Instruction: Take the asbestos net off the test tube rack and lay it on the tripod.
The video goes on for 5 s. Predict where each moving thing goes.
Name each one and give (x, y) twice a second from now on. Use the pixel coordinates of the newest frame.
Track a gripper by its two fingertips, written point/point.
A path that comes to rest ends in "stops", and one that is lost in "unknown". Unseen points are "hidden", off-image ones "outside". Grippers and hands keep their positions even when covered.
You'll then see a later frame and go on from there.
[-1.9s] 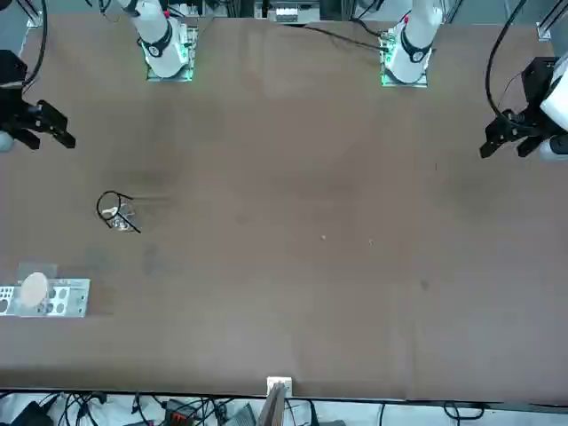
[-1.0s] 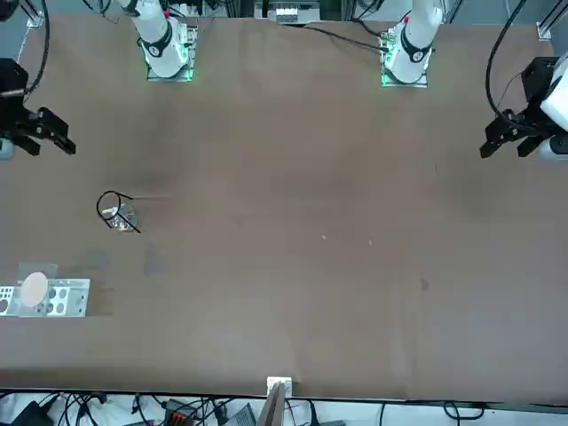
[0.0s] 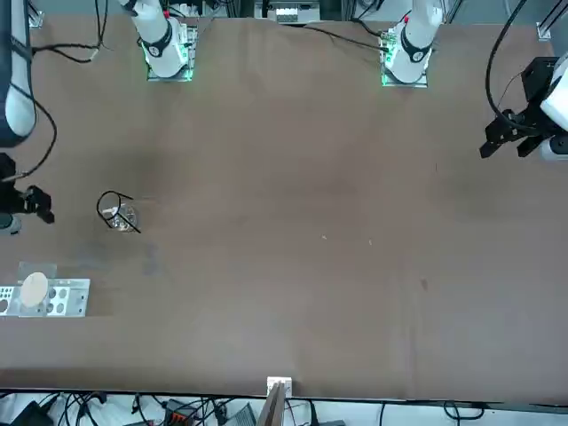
asbestos net: (35, 289) (35, 289) (35, 289) (35, 289) (35, 289) (35, 289) (35, 289) (35, 289) (32, 289) (20, 287) (12, 278)
left gripper: (51, 222)/(16, 224) (33, 230)/(3, 241) (30, 239)/(4, 265) (37, 241)/(15, 269) (44, 245)/(24, 270) (50, 249)/(32, 273) (47, 258)/(31, 279) (40, 269)/(31, 280) (31, 277)/(28, 280) (17, 274)/(13, 277) (7, 264)/(3, 267)

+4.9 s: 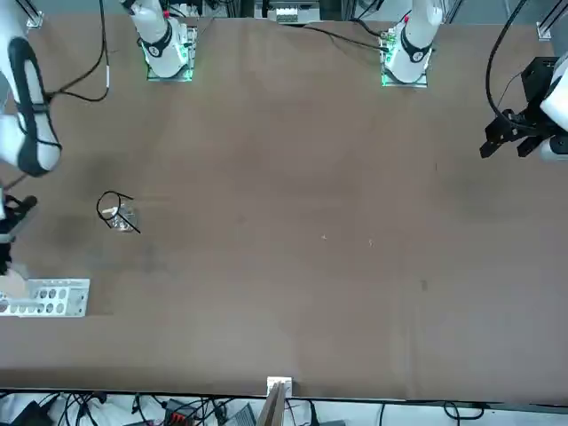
asbestos net: (12, 285) (15, 257) (22, 230) (48, 218) (82, 217) (95, 210) (96, 195) (101, 200) (103, 201) stops
left gripper: (6, 272)/(3, 274) (9, 241)/(6, 244) (15, 212)/(12, 214) (46, 201)/(43, 203) (86, 203)/(83, 203) (101, 201)/(99, 199) (105, 193)/(102, 191) (110, 197)/(108, 194) (113, 199)/(110, 196) stops

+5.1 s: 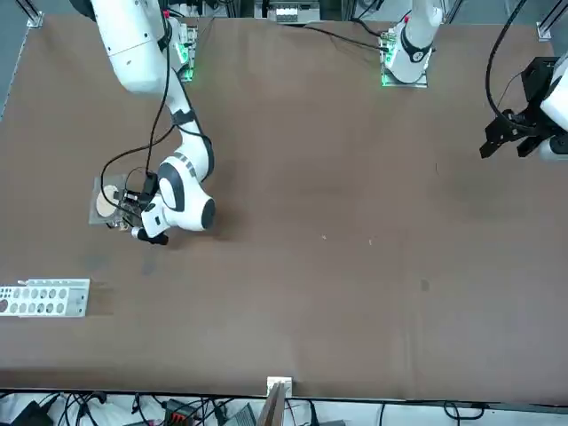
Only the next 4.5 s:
left gripper: (116, 198)/(114, 195) (119, 201)/(112, 194) (123, 208)/(110, 193) (122, 216)/(107, 199) (100, 220)/(83, 202) (87, 206)/(71, 186) (111, 185)/(78, 188) (104, 167)/(70, 170) (97, 150)/(61, 152) (91, 138)/(55, 138)

